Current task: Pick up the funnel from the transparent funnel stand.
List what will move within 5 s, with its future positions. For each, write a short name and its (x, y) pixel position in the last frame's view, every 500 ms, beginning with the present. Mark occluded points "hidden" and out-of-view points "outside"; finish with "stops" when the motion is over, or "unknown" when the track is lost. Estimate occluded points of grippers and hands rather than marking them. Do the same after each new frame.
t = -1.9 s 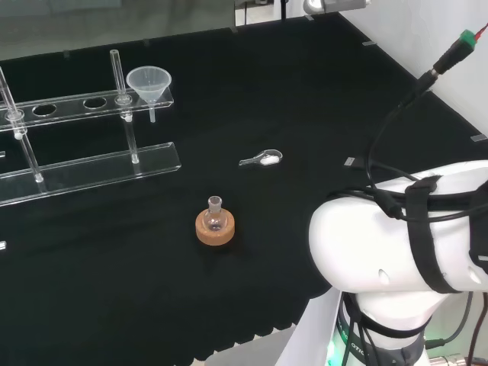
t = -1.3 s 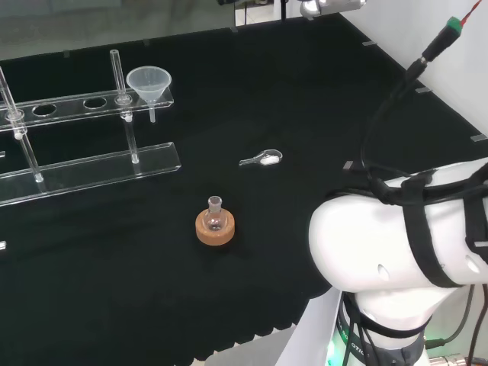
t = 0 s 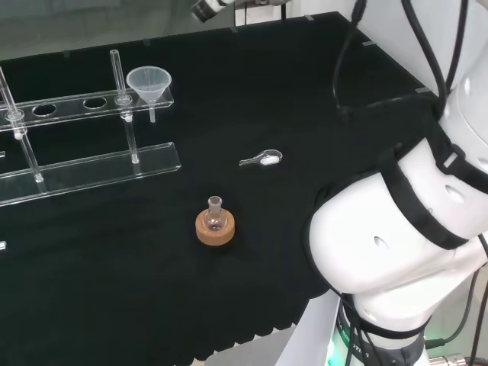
robot's hand: outside outside (162, 3) (156, 6) (150, 26) (156, 47) (148, 54) (144, 64) (143, 69) (144, 76) (145, 80)

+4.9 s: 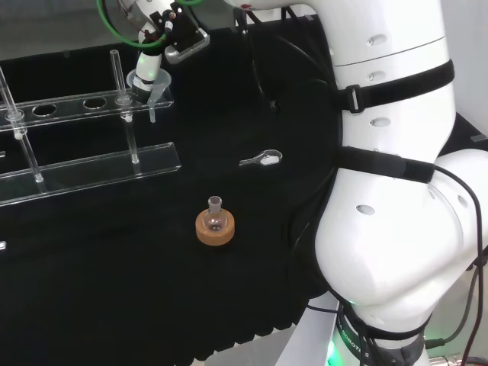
translucent plastic funnel: (149, 87) (149, 87) (149, 87) (149, 87) (149, 87) (149, 88) (149, 89) (149, 87) (148, 79) (145, 65) (143, 51)
robot's hand: (144, 78) (146, 83) (143, 81) (142, 86) (150, 87) (155, 90) (160, 90) (159, 89) (159, 82) (156, 71) (153, 58)

